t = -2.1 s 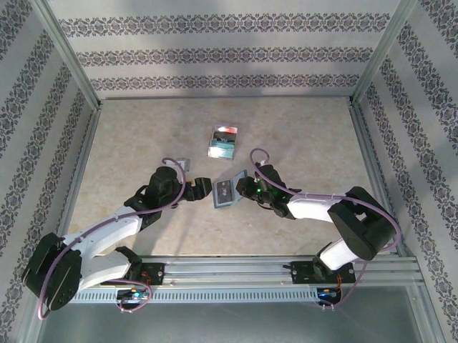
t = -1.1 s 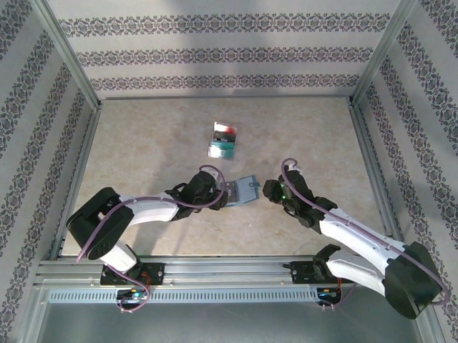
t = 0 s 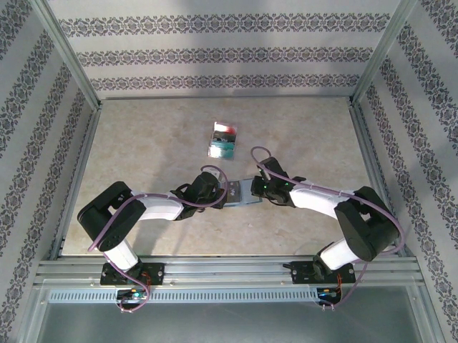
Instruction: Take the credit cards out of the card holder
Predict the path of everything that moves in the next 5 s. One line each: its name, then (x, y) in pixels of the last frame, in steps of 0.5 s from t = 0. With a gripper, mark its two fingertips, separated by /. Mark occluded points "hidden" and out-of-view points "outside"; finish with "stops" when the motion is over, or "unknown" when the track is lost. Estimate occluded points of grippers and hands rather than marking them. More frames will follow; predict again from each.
robot's right gripper: (254, 186)/(257, 186) (258, 191)/(260, 192) (262, 195)/(265, 196) (266, 194)/(269, 195) (247, 190)/(252, 191) (238, 192)/(242, 193) stops

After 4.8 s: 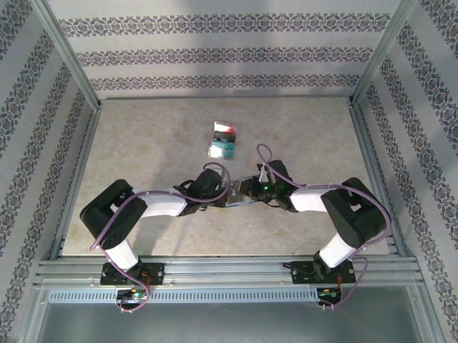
robot's left gripper: (227, 195)/(227, 195) (225, 196)/(226, 196) (224, 197)/(224, 197) (222, 190)/(226, 191) (225, 191)/(226, 191) (224, 196)/(225, 196) (224, 196)/(224, 196) (224, 196)/(224, 196) (224, 196)/(224, 196) (223, 196)/(223, 196) (218, 196)/(222, 196)
robot's right gripper: (238, 188)/(241, 190) (237, 191)/(240, 193) (235, 193)/(238, 195) (234, 193)/(237, 195) (233, 191)/(235, 192) (236, 195)/(237, 196) (238, 194)/(238, 195) (239, 194)/(240, 195) (239, 194)/(239, 194) (241, 195)/(242, 195) (246, 194)/(246, 194)

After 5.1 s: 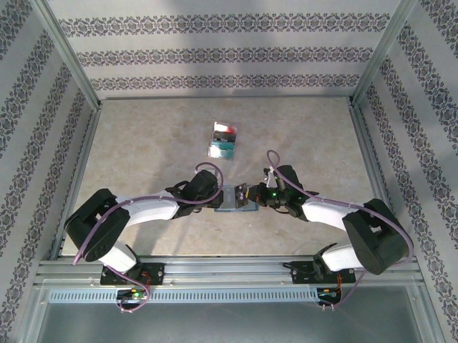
black VIP card: (241, 195) (244, 193) (235, 191) (232, 192) (231, 192) (230, 185) (229, 175) (227, 168) (223, 165) (221, 161) (222, 155)
robot's left gripper: (217, 194)/(222, 195) (208, 185)/(221, 186) (211, 172)/(222, 180) (225, 180)/(231, 188) (230, 188)/(230, 188) (225, 181)/(225, 181) (224, 168)/(224, 168) (224, 166)/(224, 166) (221, 144)/(228, 156) (229, 165)/(232, 175) (231, 180)/(231, 180)
robot's right gripper: (247, 194)/(247, 194) (249, 191)/(249, 191) (240, 189)/(240, 189) (236, 191)/(236, 190) (236, 189)/(237, 189) (240, 182)/(251, 177) (233, 183)/(240, 179) (232, 175)/(232, 175) (236, 182)/(236, 182) (233, 186)/(233, 186) (232, 186)/(233, 186)

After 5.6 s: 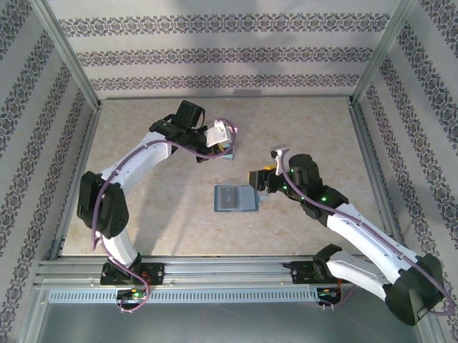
black VIP card: (222, 148) (224, 135) (225, 136) (225, 136) (225, 137) (224, 137) (222, 144) (219, 150) stops
clear card stand with cards: (223, 141) (223, 141) (223, 141) (223, 141) (223, 141) (223, 141) (221, 147) (219, 153) stops
robot's left gripper: (223, 150)/(223, 150) (223, 131)/(223, 131) (223, 133)/(223, 133) (225, 132)/(225, 132) (227, 134)/(227, 134) (226, 137)/(226, 137) (222, 146)/(222, 146) (219, 154)/(219, 154) (221, 149)/(221, 153) (220, 146)/(221, 150) (201, 123)/(210, 137)
robot's right gripper: (250, 173)/(263, 169) (258, 167)/(279, 167) (262, 167)/(285, 168) (263, 165)/(287, 167) (267, 165)/(291, 167) (270, 164)/(294, 167) (270, 164)/(294, 167) (268, 165)/(292, 167) (266, 166)/(290, 168) (266, 167)/(289, 168) (249, 177)/(268, 176)

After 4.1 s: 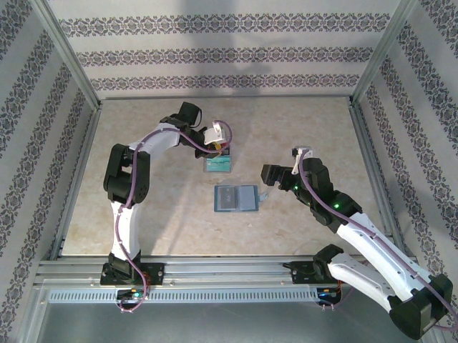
robot's left gripper: (221, 147)/(221, 152) (219, 142)/(220, 146) (191, 127)/(205, 142) (155, 151)/(181, 153) (151, 162)/(176, 159) (151, 163)/(176, 159) (149, 161)/(174, 157) (146, 159)/(171, 155) (176, 169)/(196, 172) (207, 192)/(216, 195) (219, 193)/(220, 193)
robot's right gripper: (266, 166)/(290, 168) (265, 168)/(287, 169) (242, 181)/(260, 179) (227, 195)/(241, 192) (220, 199)/(238, 194) (221, 200)/(235, 197) (226, 199)/(235, 197) (239, 194)/(251, 193) (254, 192)/(264, 192) (252, 182)/(261, 183) (240, 188)/(247, 190)

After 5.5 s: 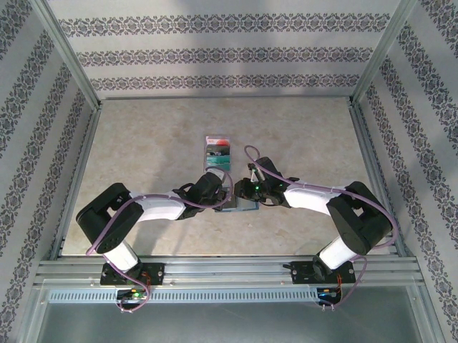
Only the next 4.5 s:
black VIP card: (229, 197) (230, 197) (230, 197) (230, 196) (230, 196) (230, 195) (232, 195) (234, 194) (236, 194) (241, 194)
robot's right gripper: (235, 190)/(240, 192) (234, 192)/(238, 193) (235, 191)/(238, 193) (234, 192)/(237, 193) (233, 190)/(235, 192) (235, 190)/(236, 191) (238, 190)/(239, 190) (239, 188)/(240, 189) (241, 189)/(241, 189) (245, 189)/(246, 189)

